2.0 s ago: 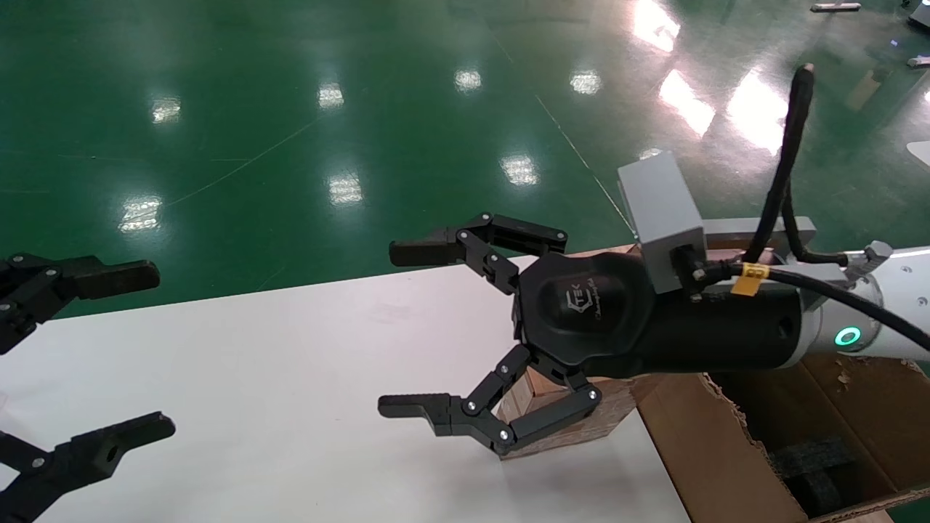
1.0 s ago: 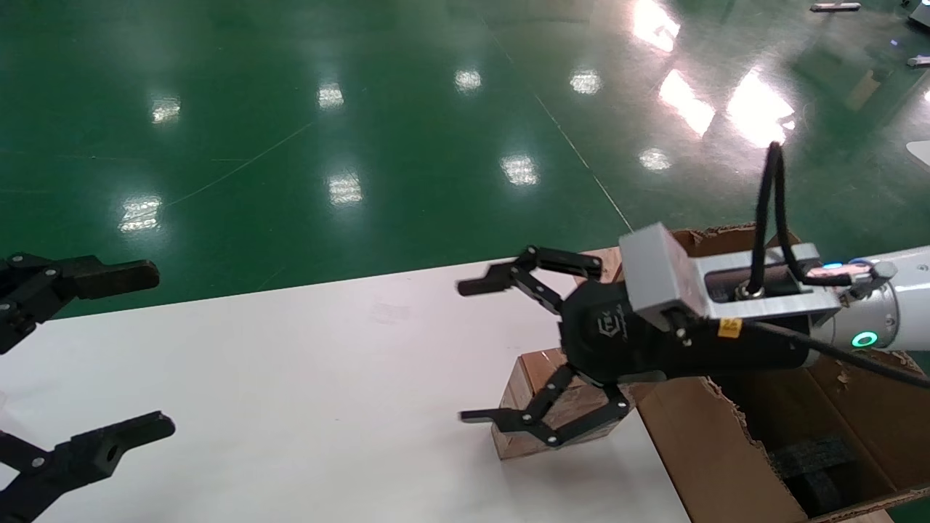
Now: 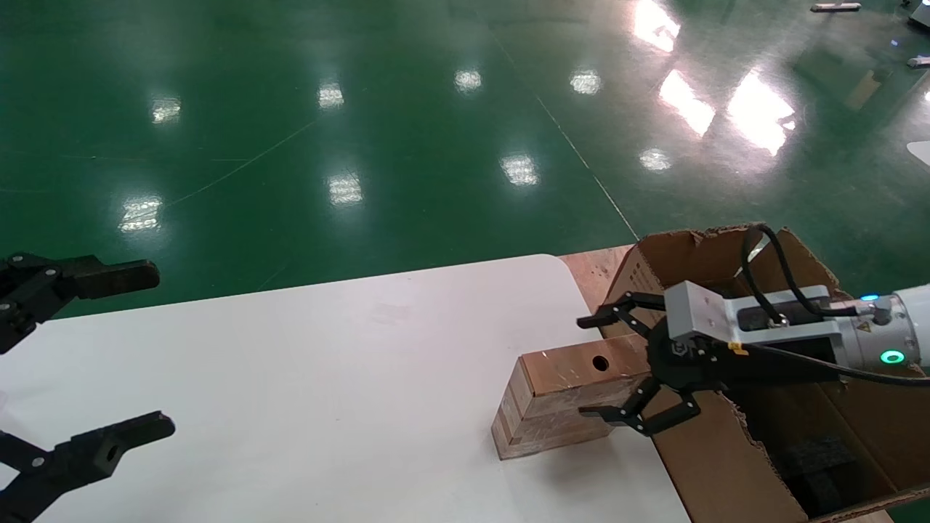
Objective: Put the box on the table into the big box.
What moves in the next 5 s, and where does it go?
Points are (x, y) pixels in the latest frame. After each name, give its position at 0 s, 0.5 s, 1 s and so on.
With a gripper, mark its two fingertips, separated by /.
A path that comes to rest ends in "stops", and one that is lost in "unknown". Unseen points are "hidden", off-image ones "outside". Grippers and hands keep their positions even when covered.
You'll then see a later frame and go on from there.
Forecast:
small brown cardboard box: (571, 395) (571, 395) (571, 395) (571, 395) (571, 396) (569, 392) (585, 316) (717, 140) (861, 248) (851, 292) (855, 327)
robot's left gripper: (68, 419)/(60, 284) (68, 419)/(60, 284) (68, 418)/(60, 284) (68, 418)/(60, 284) (76, 408)/(68, 288) (94, 377)/(87, 306) (101, 350)/(98, 327) (101, 341)/(100, 335) (101, 341)/(100, 335) (101, 348)/(99, 328) (95, 374)/(89, 308)
robot's right gripper: (577, 406)/(573, 336) (581, 415)/(576, 345) (583, 411)/(578, 344) (583, 411)/(577, 344) (579, 407)/(574, 349) (571, 394)/(569, 360) (573, 275)/(576, 249) (755, 115)/(771, 97) (863, 210)/(882, 200) (860, 250)/(879, 242) (873, 281)/(894, 276)

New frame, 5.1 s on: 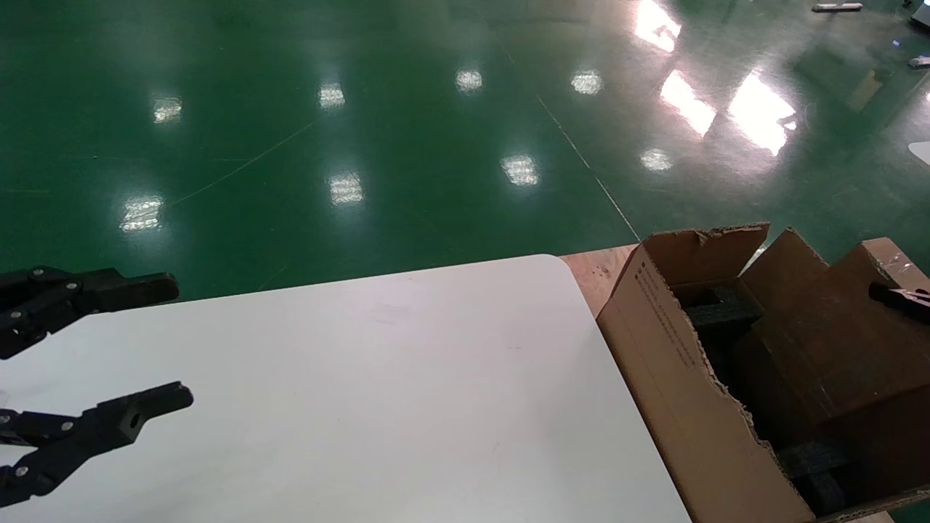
small brown cardboard box: (856, 331) (844, 345) (831, 360) (828, 366) (828, 374) (829, 378) (821, 368) (817, 362) (824, 372) (821, 373) (789, 374)
robot's left gripper: (93, 379)/(86, 304) (75, 409)/(67, 288) (68, 418)/(60, 284) stops
robot's right gripper: (874, 283)/(895, 279) (856, 308)/(876, 304) (842, 328)/(861, 323) (833, 340)/(852, 335) (832, 350)/(852, 347) (828, 341)/(848, 337) (816, 320)/(836, 316) (816, 326)/(836, 322) (822, 336)/(841, 332) (821, 337)/(846, 332) (810, 333)/(849, 325)

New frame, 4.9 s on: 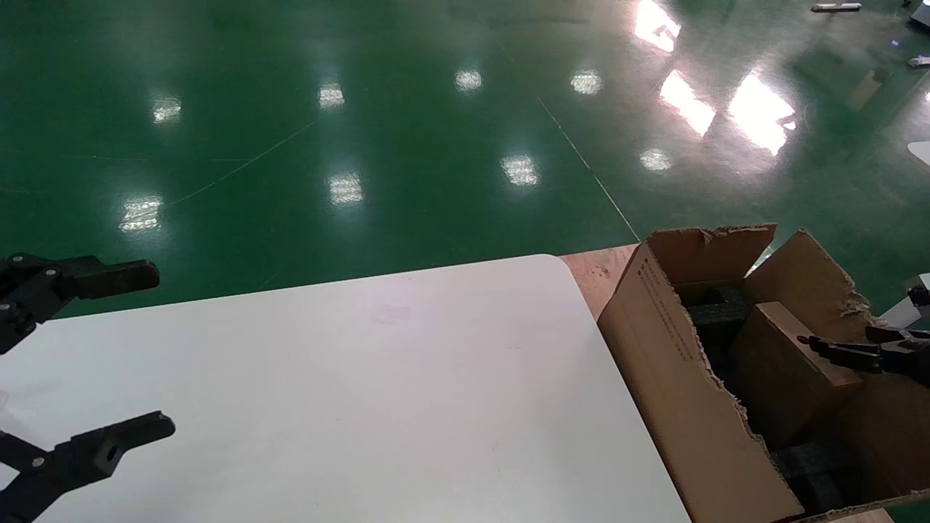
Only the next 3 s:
small brown cardboard box: (789, 373) (789, 376) (780, 392) (772, 407) stops
robot's right gripper: (815, 337)/(853, 330) (725, 239)/(766, 218) (625, 137)/(664, 96) (604, 133)/(641, 88) (548, 151)/(578, 101) (490, 188)/(514, 127) (434, 261)/(450, 178)

